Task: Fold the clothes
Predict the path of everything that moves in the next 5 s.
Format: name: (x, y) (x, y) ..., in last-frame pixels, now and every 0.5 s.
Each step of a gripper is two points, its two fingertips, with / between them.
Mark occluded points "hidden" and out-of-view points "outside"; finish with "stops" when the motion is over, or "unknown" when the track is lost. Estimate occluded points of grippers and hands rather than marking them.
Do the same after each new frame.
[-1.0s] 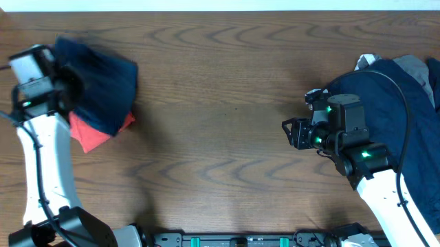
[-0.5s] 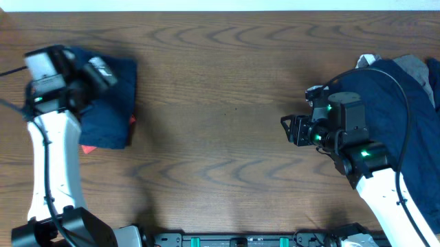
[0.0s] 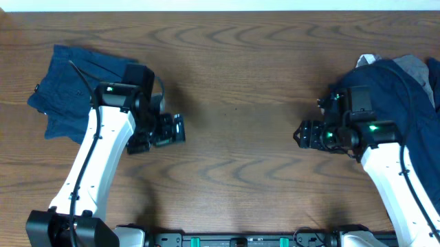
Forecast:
robot's left gripper: (150, 150)/(183, 142) (132, 157)/(168, 152) (111, 169)/(149, 168) (111, 171)/(149, 169) (111, 171)/(149, 169) (111, 171)/(150, 169) (111, 171)/(150, 169) (111, 171)/(150, 169) (110, 174)/(148, 168) (118, 149)/(151, 143) (119, 142)/(153, 137)
robot's right gripper: (296, 136)/(318, 140) (313, 138)/(346, 144) (330, 152)/(368, 159) (328, 170)/(366, 178) (332, 157)/(373, 156) (314, 138)/(352, 134) (311, 140)/(349, 135) stops

